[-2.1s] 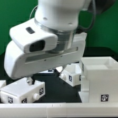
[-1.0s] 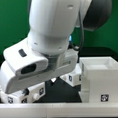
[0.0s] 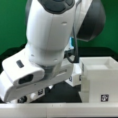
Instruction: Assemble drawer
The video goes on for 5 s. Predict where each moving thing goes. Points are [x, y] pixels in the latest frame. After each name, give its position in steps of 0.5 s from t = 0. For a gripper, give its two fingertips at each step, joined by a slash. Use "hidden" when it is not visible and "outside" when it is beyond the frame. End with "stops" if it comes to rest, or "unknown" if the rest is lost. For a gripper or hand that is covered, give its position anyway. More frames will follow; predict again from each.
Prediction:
large white drawer with knob: [21, 92] hidden hidden hidden hidden hidden hidden [23, 77] [21, 78] [18, 78] [16, 80]
gripper: [25, 100]/[45, 92] [24, 99]/[44, 91] [22, 99]/[42, 91] [22, 101]/[42, 94] [28, 99]/[37, 96] [31, 97]/[36, 96] [26, 79]/[31, 78] [25, 78]/[31, 77] [20, 73]/[26, 72] [14, 69]/[21, 69] [4, 70]/[11, 71]

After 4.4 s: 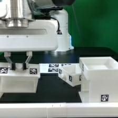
large white drawer with knob: [19, 78] [16, 79] [14, 81] [25, 86] [20, 89] [19, 91] stops
gripper: [15, 69]/[22, 69] [5, 69]/[12, 70] [10, 68]/[17, 68] [23, 71]/[29, 71] [17, 76]/[23, 76] [13, 76]/[20, 77] [3, 76]/[29, 78] [14, 66]/[41, 64] [14, 71]/[41, 67] [15, 72]/[44, 68] [14, 79]/[43, 76]

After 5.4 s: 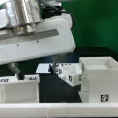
large white drawer with knob: [19, 91] [19, 91] [19, 91] [19, 91] [19, 90] [19, 90] [19, 89] [20, 88] [21, 87] [24, 86] [26, 86]
gripper: [22, 79]/[49, 75] [33, 81]/[58, 77] [29, 91]/[53, 85] [24, 90]/[47, 85] [24, 91]/[48, 86] [21, 93]/[44, 91] [27, 86]/[49, 84] [30, 85]/[52, 83] [31, 85]/[52, 84] [35, 83]/[48, 82] [42, 83]/[42, 83]

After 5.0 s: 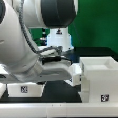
large white drawer with knob: [26, 86] [26, 86] [26, 86] [26, 86] [26, 86] [26, 86] [26, 86] [29, 85] [33, 82] [33, 84] [33, 86]
gripper: [42, 83]/[42, 83] [39, 78]/[42, 78] [29, 74]/[49, 73] [30, 77]/[50, 77] [32, 81]/[52, 81] [33, 85]/[52, 84] [39, 85]/[46, 84] [43, 84]/[44, 84] [49, 81]/[50, 81] [48, 81]/[49, 81] [43, 80]/[44, 80]

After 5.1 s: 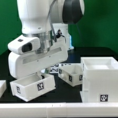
large white drawer with knob: [33, 86] [47, 87] [46, 89] [44, 94] [44, 94] [39, 94] [26, 94] [23, 93] [22, 92] [25, 91] [34, 88]
gripper: [43, 81]/[44, 80] [48, 81]/[48, 81] [45, 84]/[45, 84] [42, 87]/[42, 87] [41, 91]/[45, 81] [35, 91]/[40, 80] [22, 89]/[28, 79] [22, 90]/[29, 80] [22, 90]/[28, 81] [25, 85]/[25, 85] [36, 81]/[37, 81]

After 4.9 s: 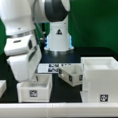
large white drawer with knob: [34, 88] [33, 88] [53, 89] [61, 90] [70, 92] [71, 92] [72, 93] [73, 93] [72, 93] [71, 93] [70, 92]
gripper: [35, 81]/[35, 81] [33, 82]/[34, 81] [49, 83]/[49, 83] [50, 84]/[50, 83] [65, 84]/[65, 84] [65, 85]/[65, 84] [66, 86]/[66, 85] [67, 86]/[67, 86] [66, 86]/[66, 86] [66, 86]/[66, 86] [64, 84]/[64, 83]

